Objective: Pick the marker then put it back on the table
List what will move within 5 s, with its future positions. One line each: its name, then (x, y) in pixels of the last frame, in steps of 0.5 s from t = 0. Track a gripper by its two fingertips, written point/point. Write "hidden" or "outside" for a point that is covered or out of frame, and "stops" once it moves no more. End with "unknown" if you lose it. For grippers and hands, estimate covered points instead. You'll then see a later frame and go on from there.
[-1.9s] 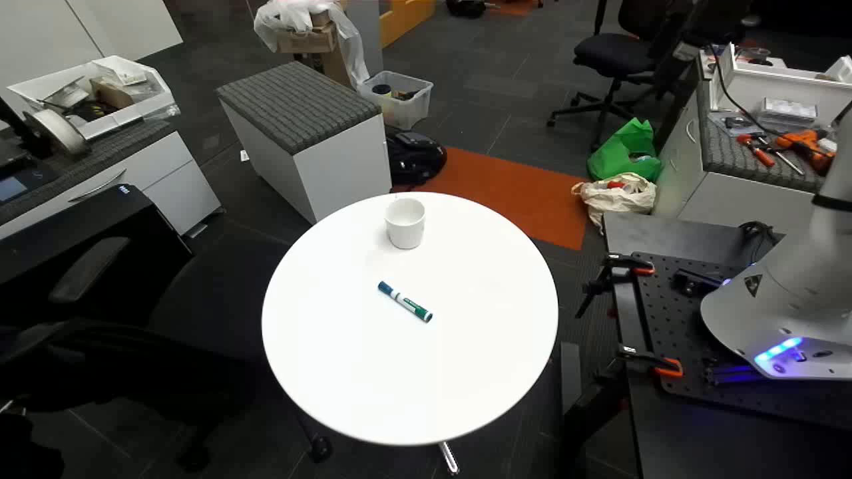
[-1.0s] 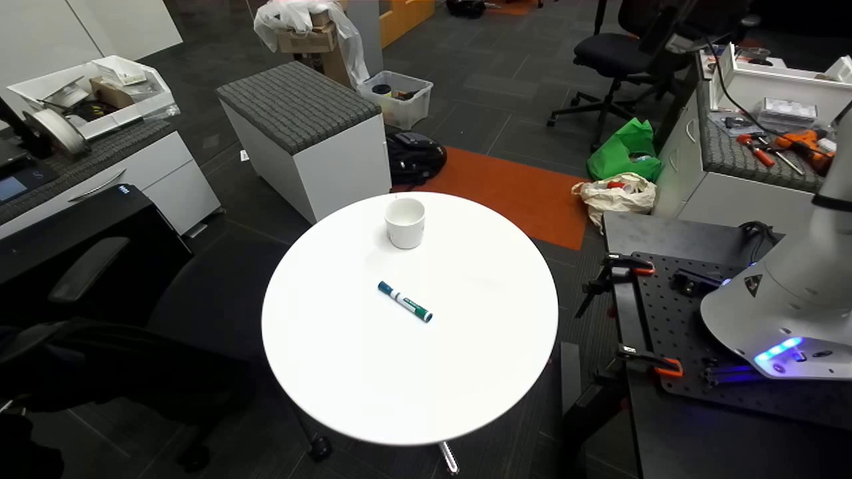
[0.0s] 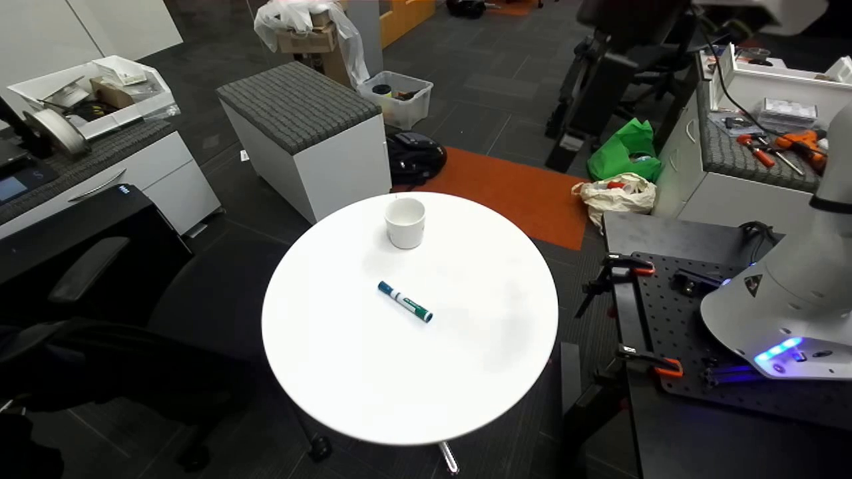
gripper: (550, 137)/(553, 166) (492, 184)/(475, 211) (467, 223)/(435, 250) (456, 237)/(424, 265) (450, 234)/(422, 263) (435, 237)/(406, 266) (434, 237)/(405, 266) (420, 251)/(391, 280) (399, 261)/(372, 288) (391, 269)/(363, 297) (393, 271)/(365, 299)

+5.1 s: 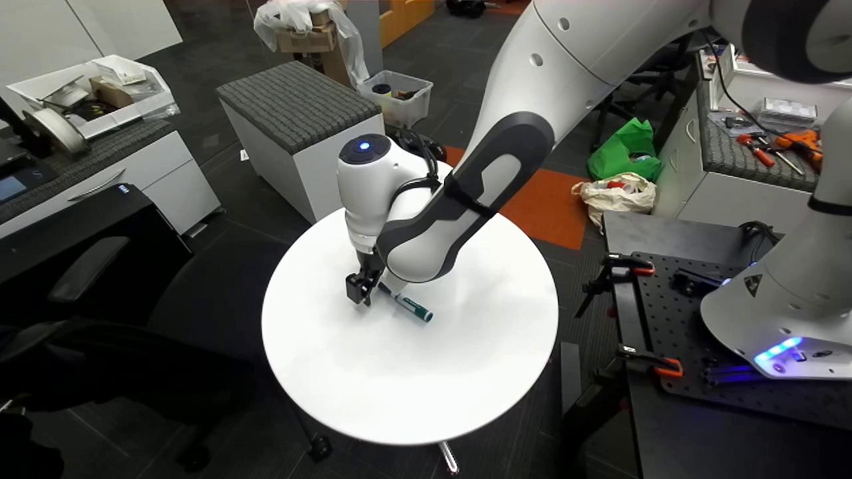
green and white marker: (405, 302) (405, 302) (410, 302) (416, 302) (431, 282) (450, 257) hidden hidden hidden hidden (441, 282)
gripper: (395, 273)/(367, 300) (395, 279)/(374, 300) (385, 288)/(380, 294) (393, 289)/(388, 295) (412, 270)/(407, 277) (426, 252)/(424, 260) (436, 248)/(438, 256) (426, 260)/(430, 268) (422, 276)/(427, 283) (424, 287)/(435, 300) (417, 274)/(443, 307)

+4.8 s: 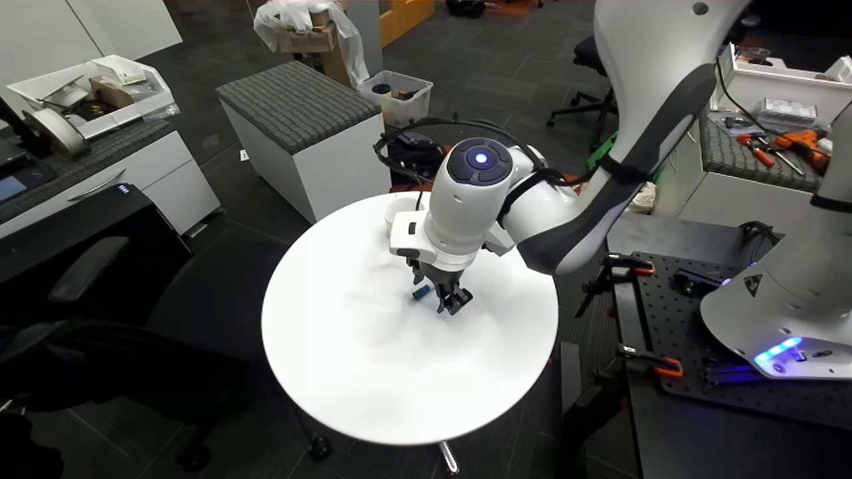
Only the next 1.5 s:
gripper: (418, 283)/(440, 308) (421, 254)/(440, 292) (426, 232)/(429, 274) (428, 210)/(416, 249)

